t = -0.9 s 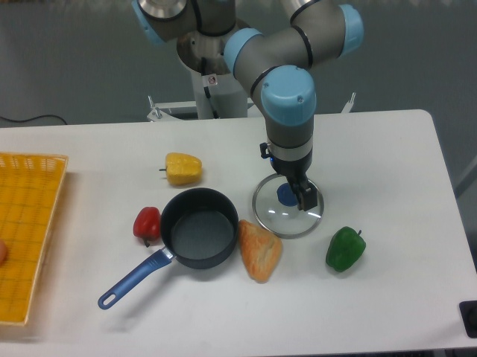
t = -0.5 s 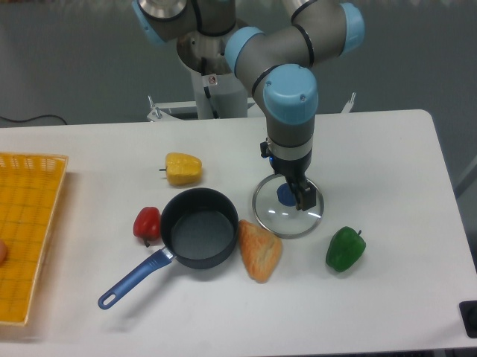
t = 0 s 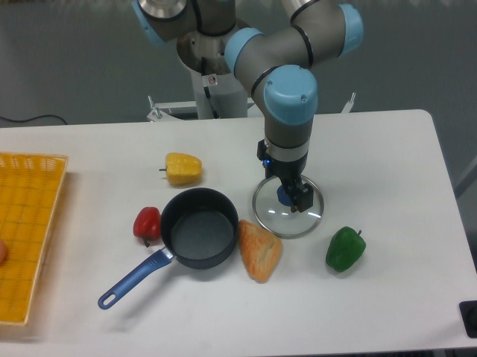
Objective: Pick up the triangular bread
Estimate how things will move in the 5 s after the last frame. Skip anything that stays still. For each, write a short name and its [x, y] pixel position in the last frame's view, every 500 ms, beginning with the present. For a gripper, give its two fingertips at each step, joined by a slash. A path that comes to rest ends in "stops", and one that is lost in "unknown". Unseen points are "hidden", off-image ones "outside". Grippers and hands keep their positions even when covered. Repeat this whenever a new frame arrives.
gripper: [294, 210]/[268, 179] [286, 213]/[254, 187] [288, 230]/[256, 204] [279, 254]/[258, 220] [272, 259]/[257, 222] [267, 268]/[254, 231] [264, 266]/[254, 229] [262, 267]/[252, 230] [262, 267]/[252, 230] stops

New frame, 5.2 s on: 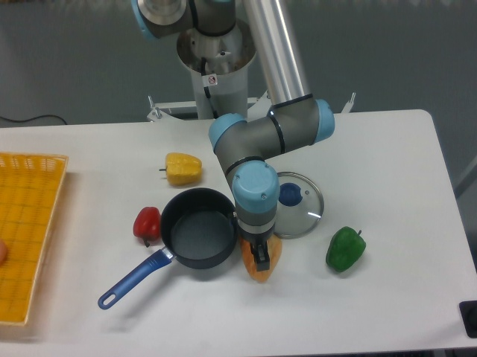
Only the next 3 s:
triangular bread: [260, 250] [261, 250] [262, 249] [266, 248] [269, 244] [272, 232] [271, 219]
gripper: [259, 267]/[250, 232] [258, 262]/[252, 237] [258, 259]/[254, 243] [262, 261]/[258, 246] [267, 259]/[262, 243] [272, 241]/[267, 225] [269, 227]/[263, 211]

